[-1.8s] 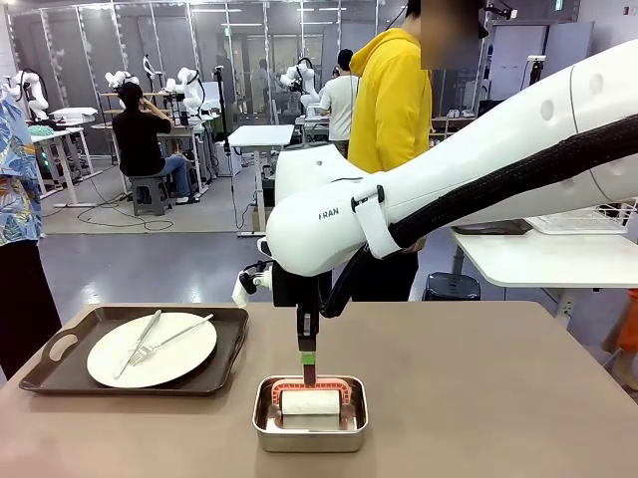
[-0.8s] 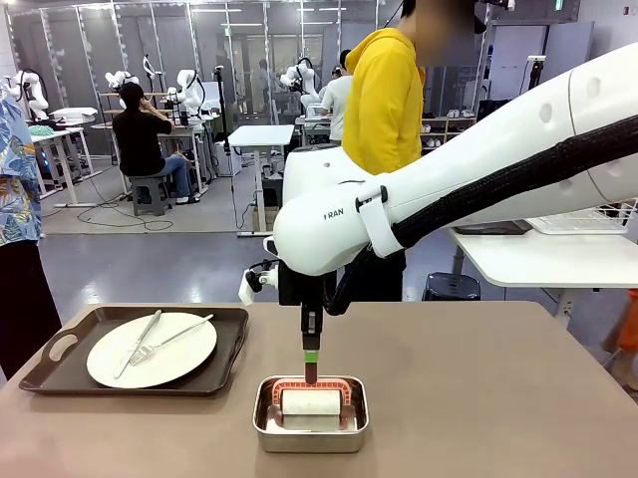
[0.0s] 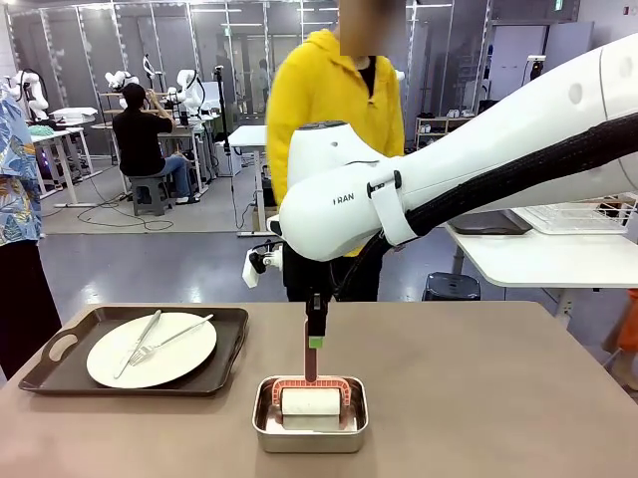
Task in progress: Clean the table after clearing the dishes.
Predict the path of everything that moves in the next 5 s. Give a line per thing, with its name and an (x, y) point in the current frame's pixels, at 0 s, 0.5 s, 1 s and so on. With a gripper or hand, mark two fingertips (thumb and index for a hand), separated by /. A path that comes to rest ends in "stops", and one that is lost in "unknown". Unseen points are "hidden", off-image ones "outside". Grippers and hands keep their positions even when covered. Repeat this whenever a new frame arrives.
hand on the left: outside (244, 275)/(240, 281) (256, 273)/(252, 280) (274, 281)/(270, 288) (267, 283)/(263, 289) (245, 293)/(241, 301) (235, 294)/(231, 301) (241, 294)/(237, 301) (246, 295)/(242, 301) stops
hand on the right: (395, 246)/(399, 251) (352, 255)/(355, 262) outside (374, 279)/(374, 286) (381, 290)/(382, 298) (356, 293)/(355, 300) (346, 294)/(347, 301) (349, 293)/(350, 300) stops
robot's right gripper: (316, 319)/(314, 346) (317, 313)/(315, 345) (317, 313)/(315, 345) (317, 313)/(315, 345) (317, 313)/(315, 345) (317, 313)/(315, 345) (308, 289)/(297, 316) (310, 269)/(294, 283) (310, 269)/(294, 283) (310, 268)/(294, 277) (323, 240)/(311, 224)

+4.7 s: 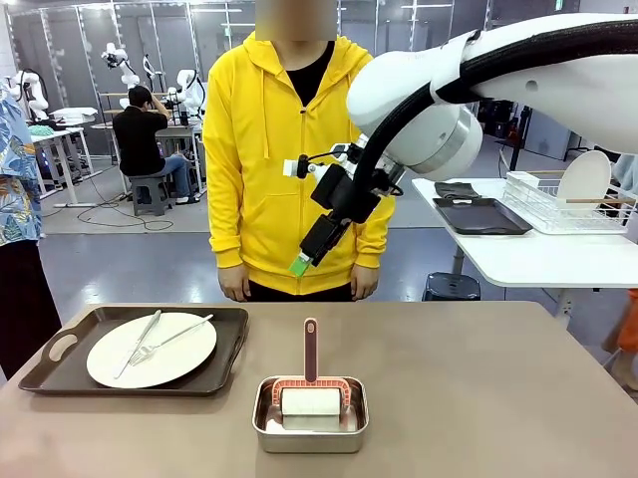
brown serving tray: (140, 351) (140, 351) (140, 351) (140, 351) (140, 351) (140, 351) (140, 351) (140, 351) (140, 351) (198, 318) (316, 271)
white plate: (152, 350) (152, 350) (152, 350) (152, 350) (152, 350) (152, 350) (152, 350) (152, 350) (152, 350) (208, 315) (320, 267)
silver knife: (138, 344) (138, 344) (138, 344) (138, 344) (138, 344) (138, 344) (138, 344) (138, 344) (138, 344) (192, 311) (306, 266)
silver fork: (169, 341) (169, 341) (169, 341) (169, 341) (169, 341) (169, 341) (169, 341) (169, 341) (169, 341) (219, 308) (322, 261)
hand on the left: (249, 295)/(245, 301) (250, 294)/(246, 301) (250, 293)/(245, 300) (249, 293)/(245, 300) (242, 293)/(238, 300) (212, 294)/(207, 301) (119, 292)/(111, 297) (82, 303)/(78, 313) (100, 315)/(82, 319) (141, 291)/(127, 296) (267, 261)/(255, 268)
hand on the right: (353, 293)/(355, 300) (352, 293)/(354, 300) (352, 293)/(354, 300) (351, 293)/(353, 300) (346, 294)/(348, 300) (328, 294)/(332, 301) (280, 288)/(284, 297) (250, 304)/(259, 315) (238, 318)/(249, 325) (280, 288)/(290, 293) (343, 243)/(352, 248)
robot's right gripper: (311, 263)/(295, 269) (344, 236)/(339, 208) (453, 265)/(460, 230) (555, 286)/(566, 248) (619, 294)/(632, 255) (627, 295)/outside stops

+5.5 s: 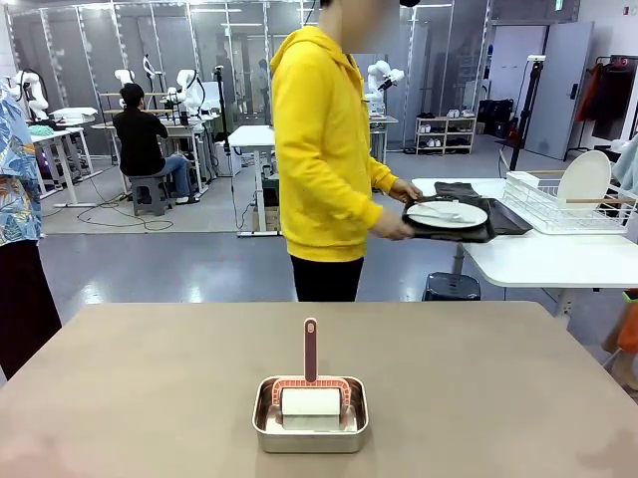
brown serving tray: (449, 219) (466, 215) (475, 214) (478, 213) stops
white plate: (447, 214) (459, 209) (471, 210) (476, 211) stops
silver knife: (437, 217) (450, 212) (462, 212) (468, 213) (469, 213) (469, 213) (469, 213) (469, 213) (480, 190) (477, 178) (477, 166)
silver fork: (439, 210) (454, 206) (467, 206) (472, 207) stops
dark grey cloth: (456, 190) (456, 190) (456, 190) (456, 190) (456, 190) (456, 190) (454, 189) (450, 185) (447, 164) (465, 170) (479, 169)
hand on the left: (413, 231)/(403, 238) (450, 225)/(440, 232) (473, 225)/(463, 231) (452, 235)/(443, 242) (432, 240)/(422, 247) (440, 226)/(432, 234) (459, 215)/(453, 222) (476, 211)/(469, 217) (477, 190)/(473, 198) (470, 179)/(468, 187) (468, 170)/(466, 178)
hand on the right: (412, 195)/(420, 200) outside outside (423, 193)/(432, 192) (430, 188)/(439, 186) (439, 182)/(449, 181) outside outside (438, 155)/(448, 151) (450, 159)/(461, 157) (463, 158)/(475, 156)
robot's left gripper: outside outside (36, 233)/(59, 259) (137, 275)/(151, 269) (177, 301)/(186, 282) (180, 302)/(189, 283) (223, 297)/(235, 274) (277, 296)/(286, 274) (296, 310)/(301, 289) (306, 325)/(310, 304) (313, 334)/(315, 314)

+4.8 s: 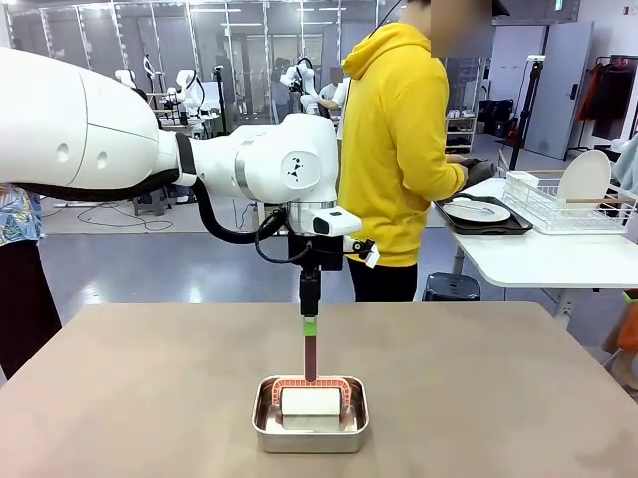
pink lint roller: (311, 379) (311, 379) (311, 379) (311, 380) (311, 380) (311, 378) (310, 364) (288, 317) (278, 303) (270, 297) (258, 295)
silver knife: (476, 170) (480, 160) (471, 162) (488, 163) (506, 164) (522, 164) (521, 186) stops
silver fork: (473, 207) (473, 207) (473, 207) (473, 207) (473, 207) (473, 207) (473, 207) (474, 196) (479, 184) (483, 171) (486, 161)
dark grey cloth: (476, 173) (483, 162) (458, 176) (445, 172) (432, 168) (429, 161) hidden hidden hidden hidden (482, 172)
hand on the left: (467, 172)/(465, 180) (471, 166)/(469, 175) (469, 162)/(467, 170) (491, 153)/(486, 163) (513, 144)/(506, 155) (521, 149)/(516, 156) (481, 204)/(476, 209) (477, 191)/(471, 199) (474, 180)/(469, 189) (472, 170)/(467, 179) (476, 160)/(471, 170)
hand on the right: (458, 161)/(469, 160) (471, 152)/(484, 148) outside outside (431, 163)/(444, 166) outside outside outside outside outside (468, 160)/(480, 165)
robot's left gripper: (310, 332)/(313, 312) (312, 342)/(315, 321) (309, 360)/(312, 338) (314, 361)/(316, 342) (313, 362)/(314, 353) (313, 361)/(313, 356) (311, 346)/(311, 340) (291, 292)/(287, 289) (262, 266)/(252, 267) (262, 269)/(252, 271) (255, 273)/(245, 275)

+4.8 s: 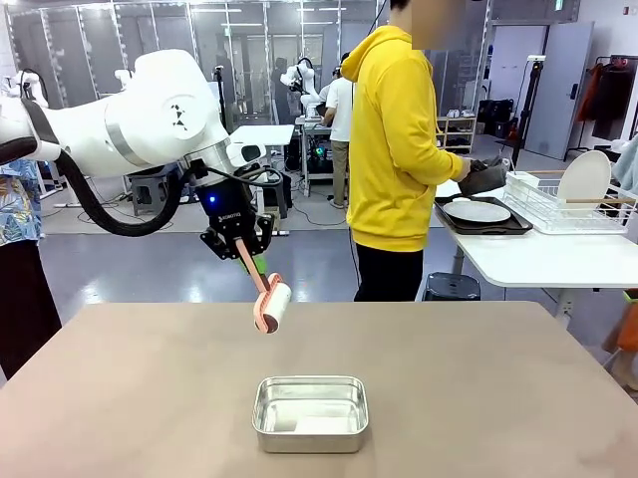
pink lint roller: (265, 293) (244, 297) (233, 315) (230, 335) (224, 344) (211, 346) (196, 346) (181, 346) (166, 346) (154, 346) (151, 347)
white plate: (477, 211) (477, 211) (477, 211) (477, 211) (477, 211) (479, 207) (483, 202) (486, 197) (490, 191) (490, 185) (483, 177)
silver fork: (486, 163) (483, 163) (485, 169) (505, 173) (521, 161) (524, 161) (524, 166) (524, 171) (524, 175) stops
dark grey cloth: (483, 175) (475, 168) (454, 171) (443, 165) (440, 160) (445, 163) (453, 169) (460, 174) (467, 179) (476, 180) (484, 169)
hand on the left: (471, 163)/(467, 173) (476, 160)/(472, 170) (488, 164)/(484, 173) (510, 168)/(504, 178) (529, 148)/(533, 146) (523, 149)/(528, 147) (511, 158)/(513, 159) (500, 167)/(499, 171) (488, 176)/(484, 184) (476, 182)/(471, 192) (467, 179)/(463, 188)
hand on the right: (469, 163)/(480, 168) (462, 153)/(474, 158) outside outside (441, 159)/(454, 162) outside outside outside outside outside (468, 168)/(478, 164)
robot's left gripper: (262, 269)/(252, 271) (240, 276)/(230, 277) (230, 294)/(220, 295) (227, 312)/(217, 314) (223, 323)/(213, 325) (204, 324)/(195, 325) (169, 324)/(159, 325) (153, 324)/(143, 325) (153, 324)/(143, 325) (153, 324)/(143, 325) (147, 324)/(136, 325)

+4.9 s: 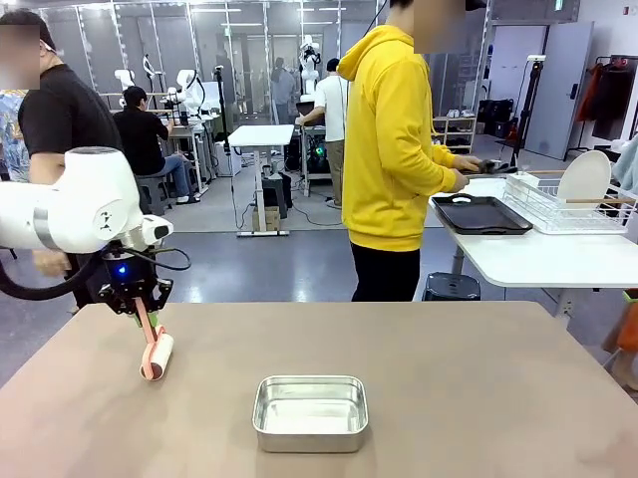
pink lint roller: (155, 347) (136, 350) (107, 354) (79, 359) (64, 360) (50, 358) (42, 348) (43, 338) (44, 342) (69, 338) (131, 331)
white plate: (482, 175) (487, 183) (503, 170) (519, 157) (553, 144) (564, 165) (569, 183) stops
dark grey cloth: (488, 167) (467, 174) (454, 171) (441, 167) (443, 170) (440, 173) (437, 174) (443, 176) (450, 181) (452, 187) (451, 189)
hand on the left: (467, 178)/(463, 187) (471, 181)/(466, 191) (487, 171)/(483, 181) (503, 160)/(500, 170) (552, 136)/(553, 146) (573, 149)/(579, 153) (574, 171)/(583, 169) (523, 197)/(526, 198) (454, 225)/(445, 234) (437, 237)/(428, 245) (429, 239)/(419, 246)
hand on the right: (472, 168)/(482, 163) (453, 168)/(463, 168) outside outside outside outside outside outside (438, 175)/(448, 177) (443, 178)/(453, 180) outside
robot's left gripper: (152, 321)/(142, 322) (128, 327)/(118, 330) (105, 331)/(95, 334) (68, 337)/(58, 341) (47, 339)/(37, 343) (44, 336)/(34, 338) (34, 323)/(23, 324) (36, 315)/(25, 315) (36, 318)/(25, 318) (57, 305)/(47, 303) (123, 282)/(120, 275)

